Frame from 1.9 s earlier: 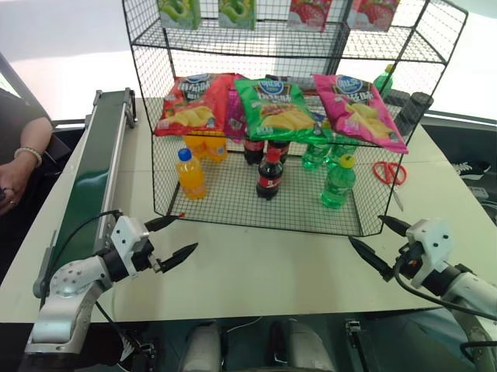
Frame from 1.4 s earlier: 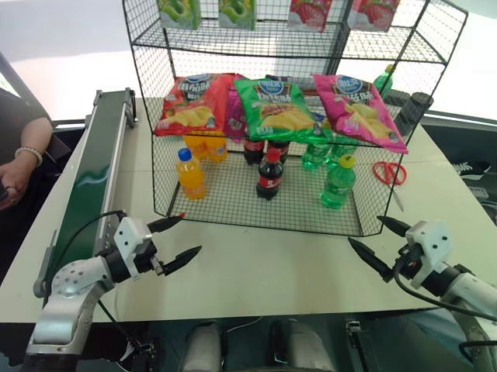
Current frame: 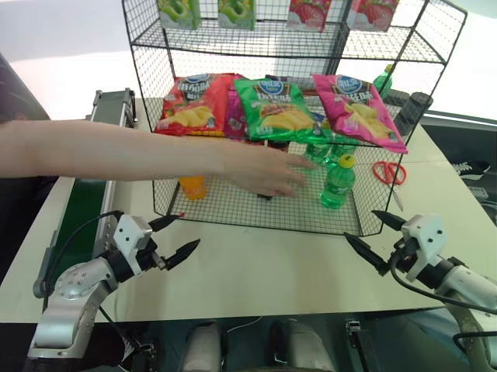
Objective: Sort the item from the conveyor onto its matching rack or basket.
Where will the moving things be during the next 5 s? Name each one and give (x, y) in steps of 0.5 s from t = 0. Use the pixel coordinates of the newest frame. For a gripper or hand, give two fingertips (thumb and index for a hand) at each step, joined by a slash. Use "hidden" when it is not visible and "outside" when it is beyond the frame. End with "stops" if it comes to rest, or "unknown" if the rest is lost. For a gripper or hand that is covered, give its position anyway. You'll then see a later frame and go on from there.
green soda bottle with yellow cap: (338, 183) (319, 182) (295, 181) (226, 155) (43, 84) (96, 72) (96, 83) (92, 93) (89, 103) (84, 115) (80, 126)
left gripper: (179, 215)/(200, 239) (180, 215)/(202, 238) (180, 214)/(203, 237) (181, 213)/(203, 236) (179, 213)/(200, 234) (146, 204)/(171, 216) (61, 186)/(100, 186) (29, 188)/(78, 197) (51, 212)/(89, 204) stops
right gripper: (371, 211)/(343, 232) (370, 210)/(342, 232) (367, 210)/(339, 231) (366, 209)/(338, 230) (362, 206)/(334, 226) (351, 201)/(324, 223) (334, 201)/(309, 224) (314, 205)/(290, 228) (276, 209)/(255, 236) (262, 212)/(244, 245) (258, 214)/(241, 249)
human hand on the left: outside outside outside (40, 169)/(49, 181) (21, 173)/(39, 190) (17, 176)/(37, 191) (18, 177)/(35, 193) (14, 183)/(28, 203) (0, 184)/(11, 212) (1, 181)/(8, 204) (1, 183)/(5, 203)
human hand on the right: (295, 170)/(319, 166) (299, 162)/(320, 157) (282, 153)/(306, 145) (198, 112)/(228, 101) (21, 55)/(43, 47) (67, 57)/(80, 46) (11, 77)/(27, 56) outside outside outside outside

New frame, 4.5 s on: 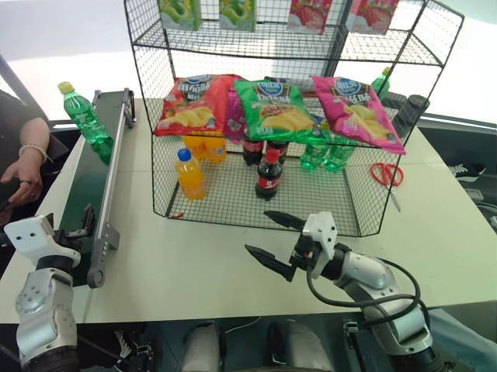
green soda bottle with yellow cap: (84, 115) (80, 126) (74, 140) (68, 156) (62, 173) (54, 191) (47, 207) (116, 182) (221, 201) (251, 208) (273, 203)
left gripper: (52, 212)/(90, 204) (52, 214)/(89, 205) (53, 215)/(91, 206) (52, 212)/(91, 204) (49, 212)/(90, 205) (46, 212)/(87, 204) (40, 214)/(80, 204) (110, 193)/(148, 192) (215, 200)/(238, 224) (245, 201)/(264, 237) (246, 201)/(262, 237)
right gripper: (262, 212)/(244, 245) (258, 214)/(241, 249) (255, 214)/(240, 250) (253, 211)/(239, 246) (253, 210)/(238, 246) (252, 210)/(238, 246) (252, 213)/(238, 249) (261, 201)/(246, 238) (260, 195)/(245, 232) (261, 195)/(244, 227) (278, 193)/(257, 214)
human hand on the left: (1, 181)/(8, 204) (1, 183)/(5, 203) (0, 185)/(6, 204) (0, 186)/(7, 205) (0, 187)/(8, 205) (0, 188)/(10, 205) (0, 188)/(11, 205) (0, 188)/(10, 205) (0, 188)/(9, 205) (5, 191)/(9, 202) (8, 194)/(11, 200)

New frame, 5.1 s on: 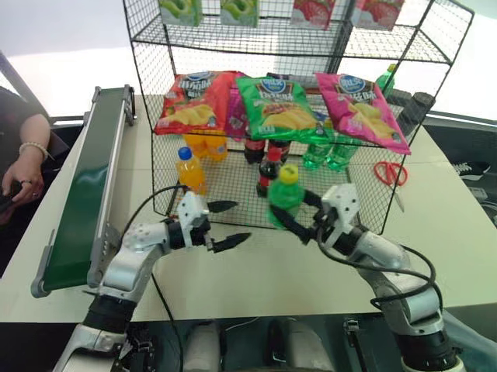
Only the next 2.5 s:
green soda bottle with yellow cap: (286, 198) (342, 195) (334, 184) stops
left gripper: (238, 203)/(252, 233) (232, 199)/(248, 229) (234, 199)/(251, 229) (230, 201)/(246, 230) (225, 203)/(242, 231) (212, 208)/(229, 236)
right gripper: (294, 190)/(269, 205) (356, 192)/(326, 194) (349, 182)/(321, 181) (359, 192)/(328, 198) (368, 202)/(336, 214) (382, 210)/(349, 228)
human hand on the left: (5, 194)/(12, 201) (0, 190)/(5, 205) (0, 188)/(7, 202) (0, 186)/(4, 207) (0, 184)/(1, 212) (0, 181)/(0, 213)

